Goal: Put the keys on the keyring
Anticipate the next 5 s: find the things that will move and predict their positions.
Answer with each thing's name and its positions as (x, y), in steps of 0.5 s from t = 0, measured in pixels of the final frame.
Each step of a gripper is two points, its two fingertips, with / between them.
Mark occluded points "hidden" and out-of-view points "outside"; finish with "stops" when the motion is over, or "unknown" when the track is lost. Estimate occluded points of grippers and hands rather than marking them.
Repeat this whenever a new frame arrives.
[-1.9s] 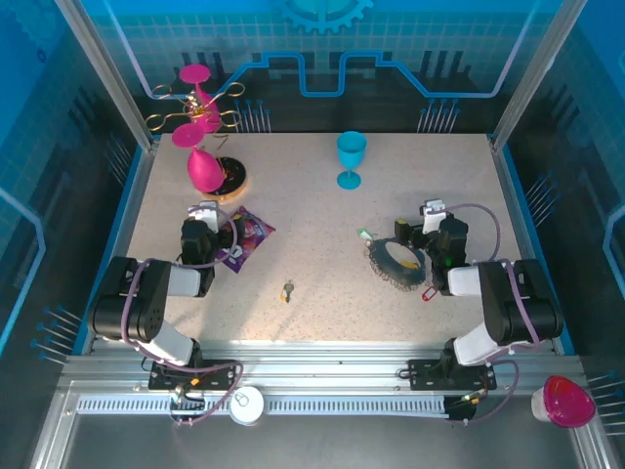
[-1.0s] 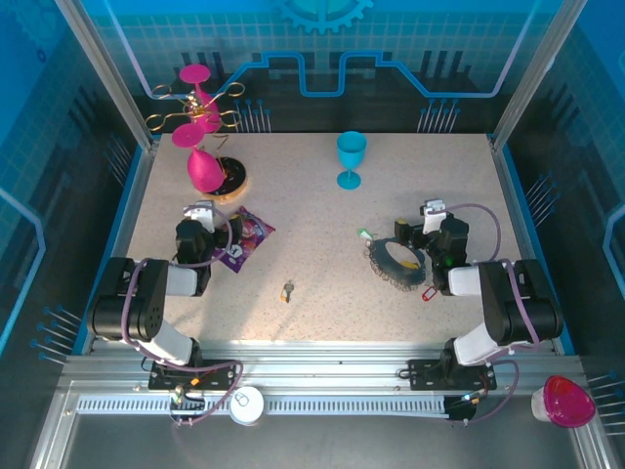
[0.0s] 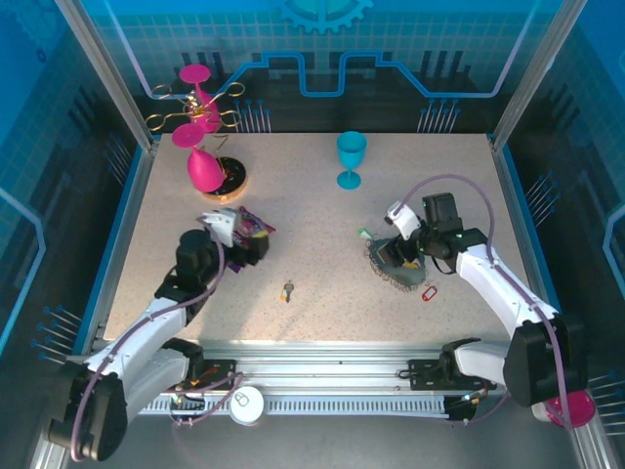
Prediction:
robot's left gripper: (235, 222)/(264, 232) (262, 235)/(289, 244) (262, 234)/(288, 238) (262, 235)/(288, 238) (257, 234)/(284, 236) (263, 230)/(289, 236) (269, 226)/(295, 232) (266, 237)/(290, 242) stops
robot's right gripper: (382, 249)/(400, 231) (375, 258)/(379, 242) (369, 258)/(370, 245) (368, 260)/(369, 251) (369, 266)/(369, 258) (375, 267)/(376, 256) (360, 223)/(368, 218) (360, 256)/(369, 251) (362, 249)/(369, 244) (364, 251)/(369, 247) (366, 252)/(368, 250)

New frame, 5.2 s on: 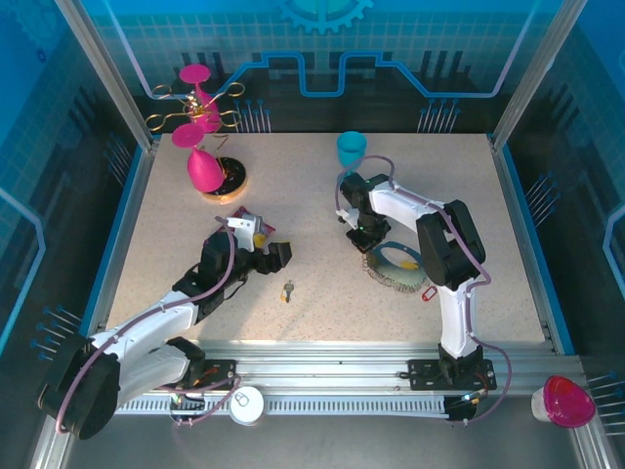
metal keyring plate with tagged keys: (394, 266) (387, 258) (336, 248) (325, 261) (317, 267) (317, 268) (317, 269) (314, 271) (314, 272) (315, 273) (321, 276)
robot's left gripper: (265, 238)/(289, 243) (267, 227)/(290, 237) (293, 221)/(302, 236) (306, 237)/(310, 251) (313, 243)/(315, 253) (315, 250)/(315, 250) (312, 252)/(312, 253) (310, 256)/(310, 256) (311, 259)/(311, 259) (311, 259)/(311, 259) (302, 246)/(306, 263)
robot's right gripper: (367, 251)/(367, 251) (359, 237)/(360, 236) (336, 234)/(336, 233) (325, 242)/(325, 242) (320, 247)/(320, 247) (318, 249)/(318, 248) (331, 253)/(334, 237) (332, 264)/(332, 250) (319, 264)/(319, 254) (316, 260)/(316, 259) (325, 262)/(326, 262)

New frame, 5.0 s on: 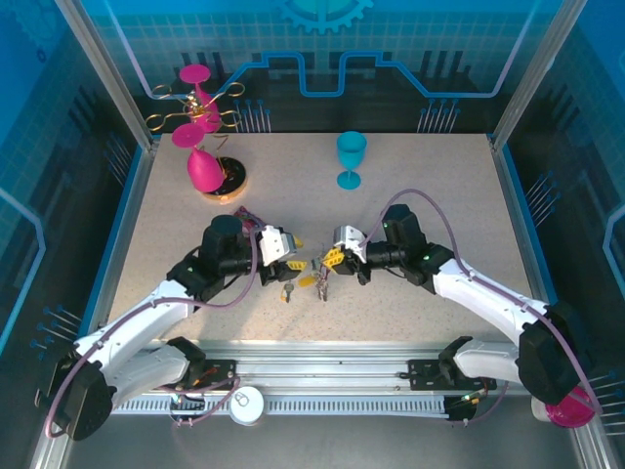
robot's left gripper: (302, 246)/(306, 263) (311, 250)/(313, 260) (313, 253)/(315, 262) (315, 259)/(315, 259) (310, 257)/(310, 257) (311, 260)/(311, 261) (311, 260)/(311, 260) (310, 249)/(311, 259) (307, 258)/(310, 270) (312, 254)/(314, 264) (314, 260)/(314, 260)
robot's right gripper: (325, 262)/(326, 262) (324, 260)/(324, 259) (321, 257)/(321, 256) (318, 259)/(318, 259) (329, 257)/(330, 246) (322, 267)/(322, 257) (317, 264)/(317, 258) stops

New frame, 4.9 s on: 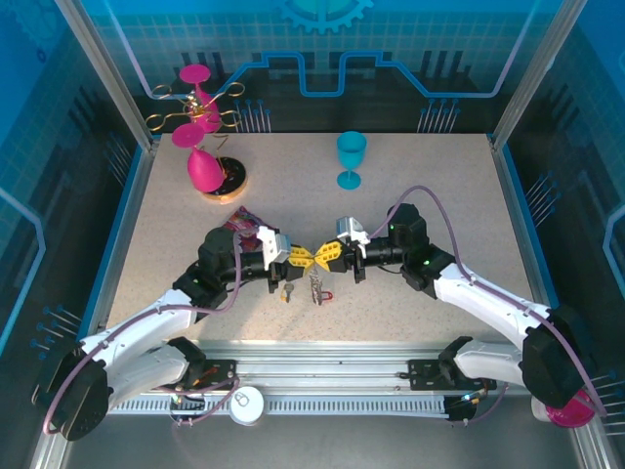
metal keyring plate with tagged keys: (315, 278) (313, 274) (315, 278) (315, 283) (316, 284) (315, 285) stops
robot's left gripper: (314, 258)/(314, 261) (312, 260)/(312, 260) (312, 268)/(312, 268) (313, 270)/(313, 270) (313, 271)/(313, 271) (312, 265)/(313, 277) (312, 270)/(313, 282) (315, 273)/(316, 279) (315, 275)/(316, 279) (314, 276)/(314, 276) (312, 275)/(312, 275)
robot's right gripper: (317, 259)/(317, 258) (328, 262)/(330, 251) (328, 272)/(328, 262) (321, 275)/(321, 267) (318, 276)/(318, 270) (318, 272)/(318, 271) (319, 272)/(319, 272) (319, 274)/(319, 274) (319, 277)/(319, 276) (321, 279)/(321, 269) (317, 280)/(317, 270)

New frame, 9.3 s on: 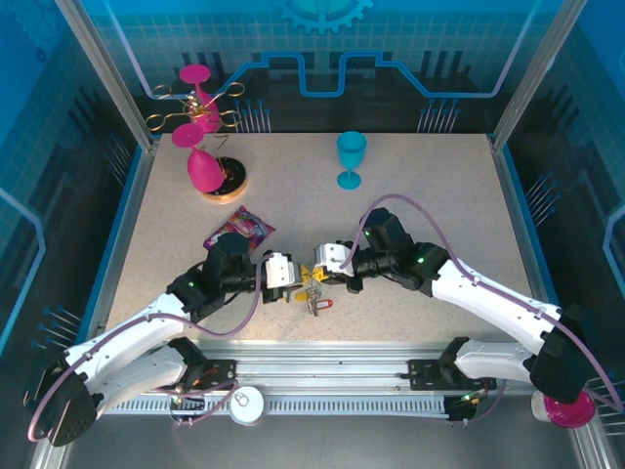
metal keyring plate with tagged keys: (311, 290) (310, 287) (308, 283) (306, 279) (284, 266) (262, 253) (240, 239) (239, 244) (238, 249) (237, 253) (264, 261)
key with yellow tag: (287, 291) (287, 291) (287, 291) (287, 291) (287, 291) (287, 291) (287, 291) (287, 291) (287, 291) (287, 291) (302, 285)
robot's left gripper: (309, 275)/(310, 277) (310, 274)/(310, 276) (310, 273)/(310, 273) (302, 264)/(302, 264) (289, 250)/(289, 250) (263, 230)/(263, 230) (230, 227)/(230, 227) (220, 236)/(220, 236) (221, 238)/(221, 238) (221, 238)/(222, 238) (248, 247)/(248, 247)
robot's right gripper: (315, 275)/(315, 274) (315, 275)/(315, 274) (318, 276)/(318, 265) (340, 250)/(346, 237) (343, 246)/(349, 236) (330, 247)/(337, 240) (303, 273)/(315, 270) (290, 276)/(303, 277) (286, 279)/(294, 280) (291, 282)/(292, 282) (312, 276)/(312, 276)

